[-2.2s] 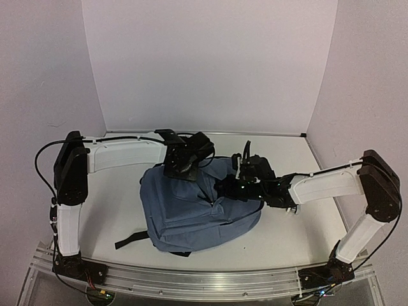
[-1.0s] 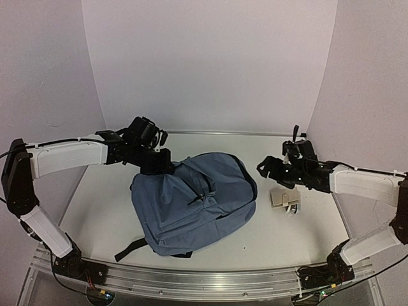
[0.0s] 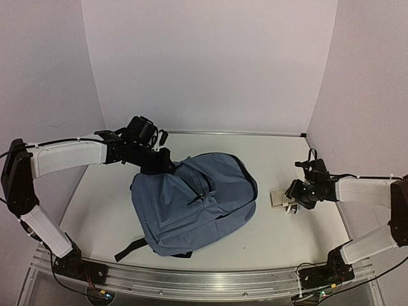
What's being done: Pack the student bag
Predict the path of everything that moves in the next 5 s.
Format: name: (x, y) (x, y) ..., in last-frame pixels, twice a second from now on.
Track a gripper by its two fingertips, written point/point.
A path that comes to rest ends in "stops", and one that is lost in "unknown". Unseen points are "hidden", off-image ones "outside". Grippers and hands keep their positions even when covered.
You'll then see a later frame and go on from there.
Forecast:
beige wallet: (285, 198) (283, 196) (278, 181) (258, 161) (230, 174) (213, 188) (221, 193) (221, 194) (221, 195) (216, 189) (214, 167)
right gripper: (286, 194)/(291, 199) (288, 193)/(291, 196) (287, 176)/(288, 178) (268, 150)/(268, 153) (238, 160)/(238, 162) (220, 172)/(222, 175) (231, 176)/(241, 185) (227, 190)/(237, 201) (221, 195)/(229, 205) (218, 189)/(221, 193) (217, 169)/(219, 171)

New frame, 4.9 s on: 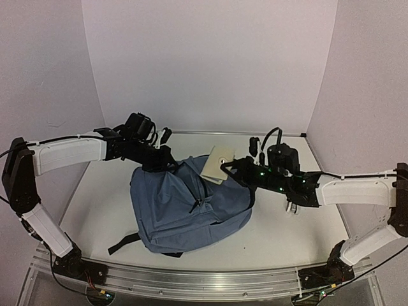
beige wallet: (217, 165) (201, 177) hidden hidden hidden hidden hidden hidden hidden hidden hidden
white stapler: (293, 202) (293, 202) (293, 202) (293, 202) (293, 202) (293, 202) (293, 202) (293, 202) (262, 172) (220, 172) (189, 189)
right gripper: (221, 166)/(222, 169) (204, 178)/(205, 181) (190, 184)/(191, 187) (178, 187)/(180, 191) (212, 175)/(220, 188) (272, 171)/(281, 180) (285, 193)/(300, 201) (287, 200)/(297, 206) (257, 173)/(262, 177) (216, 174)/(220, 177) (186, 190)/(190, 194)

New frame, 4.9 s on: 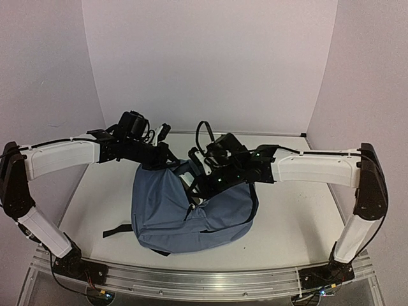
blue backpack: (192, 205) (192, 205) (192, 205) (192, 205) (195, 206) (202, 210) stops
left gripper: (180, 161)/(178, 163) (180, 161)/(179, 164) (179, 154)/(168, 162) (162, 169)/(141, 182) (151, 185)/(137, 194) (166, 164)/(164, 166) (158, 173)/(153, 180) (148, 183)/(140, 196) (147, 187)/(141, 196) stops
right gripper: (188, 191)/(192, 194) (181, 190)/(185, 193) (181, 183)/(191, 192) (190, 181)/(202, 194) (198, 189)/(205, 199) (205, 194)/(211, 205) (190, 202)/(199, 212) (172, 211)/(185, 221) (165, 211)/(178, 221) (163, 213)/(175, 225) (161, 214)/(173, 226)

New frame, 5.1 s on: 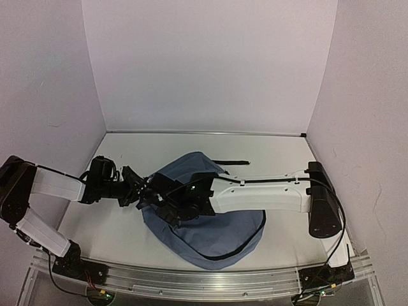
blue backpack: (203, 212) (203, 210) (202, 209) (202, 207) (202, 207) (202, 207) (202, 204) (205, 195) stops
left gripper: (148, 185)/(143, 194) (147, 187)/(139, 197) (146, 188)/(136, 200) (145, 190)/(133, 203) (148, 200)/(141, 207) (147, 203)/(145, 207) (145, 198)/(144, 201) (145, 173)/(144, 176) (174, 181)/(173, 184) (193, 185)/(192, 189) (195, 183)/(194, 186)
right gripper: (160, 215)/(173, 226) (164, 207)/(175, 218) (168, 200)/(177, 210) (172, 192)/(179, 202) (169, 194)/(177, 206) (170, 202)/(178, 211) (182, 205)/(185, 208) (190, 180)/(193, 183) (190, 174)/(193, 176) (190, 174)/(193, 177) (193, 176)/(196, 179)

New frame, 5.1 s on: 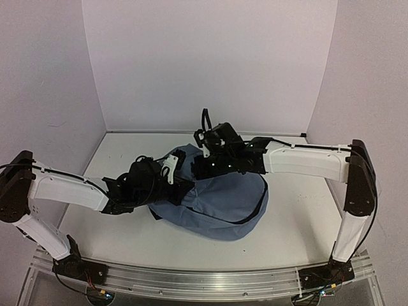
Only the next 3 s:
left gripper: (194, 183)/(193, 185) (193, 182)/(192, 185) (190, 182)/(188, 185) (185, 184)/(184, 187) (180, 178)/(179, 182) (146, 161)/(148, 165) (86, 139)/(93, 143)
right gripper: (194, 177)/(197, 179) (199, 175)/(202, 178) (207, 166)/(209, 168) (215, 157)/(217, 159) (218, 149)/(223, 155) (244, 139)/(249, 150) (291, 128)/(293, 145)

